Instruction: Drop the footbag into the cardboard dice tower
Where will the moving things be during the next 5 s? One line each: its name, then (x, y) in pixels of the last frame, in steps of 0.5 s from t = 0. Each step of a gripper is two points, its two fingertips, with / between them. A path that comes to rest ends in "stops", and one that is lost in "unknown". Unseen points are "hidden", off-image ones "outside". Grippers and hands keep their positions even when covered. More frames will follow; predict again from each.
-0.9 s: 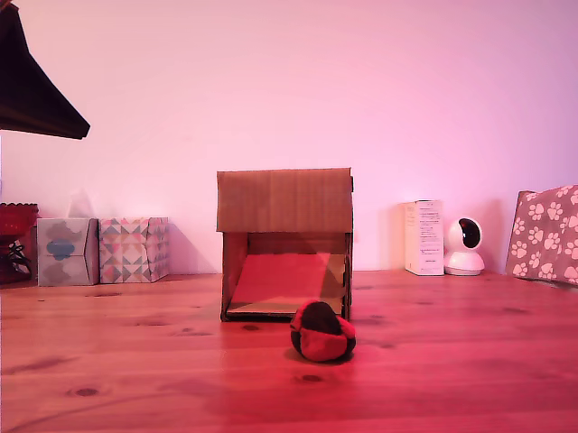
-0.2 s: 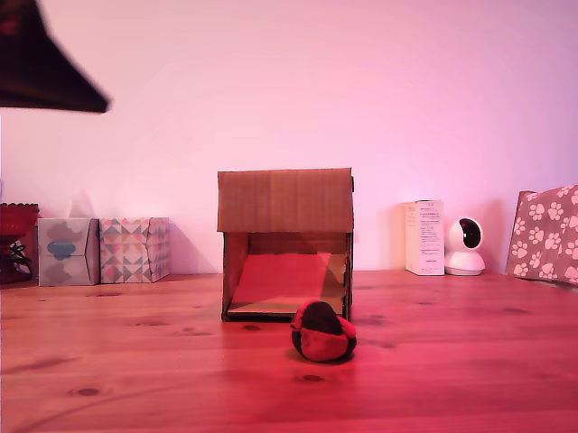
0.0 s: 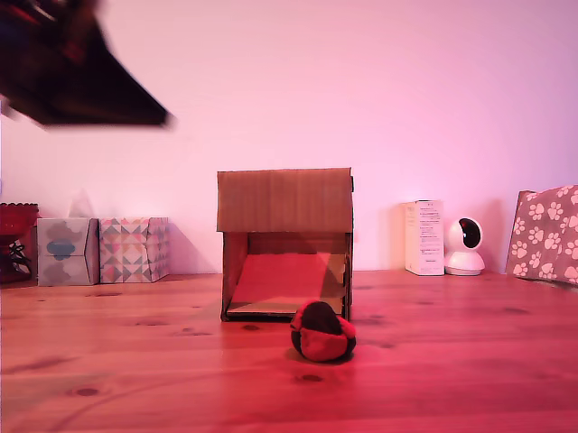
red and black footbag: (322, 332) (322, 332) (322, 332) (322, 332) (322, 332) (314, 326) (301, 225) (279, 99) (261, 64) (288, 121) (292, 146)
black robot gripper: (171, 119)/(164, 123) (259, 204)/(253, 208) (280, 189)/(247, 204) (321, 277)/(256, 277) (361, 320)/(301, 312) (336, 321)/(310, 314) (314, 220)/(300, 222) (291, 93)/(275, 101) (272, 59)/(258, 67) (298, 117)/(284, 119) (302, 142)/(287, 144)

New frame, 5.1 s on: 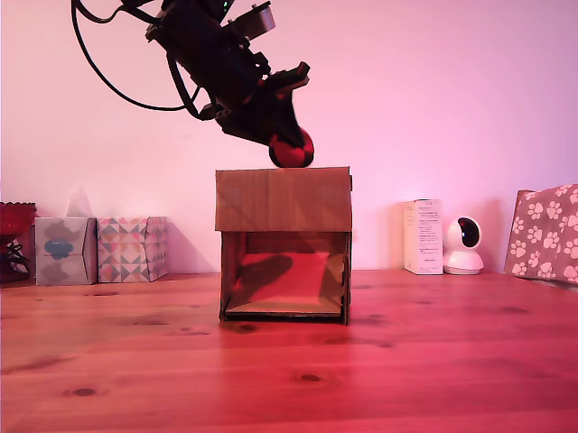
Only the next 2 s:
red and black footbag: (291, 148) (291, 219) (292, 291) (292, 319) (292, 319)
black robot gripper: (302, 144)/(286, 147) (286, 127)/(275, 130) (271, 109)/(264, 112) (244, 128)/(239, 132) (205, 186)/(198, 190)

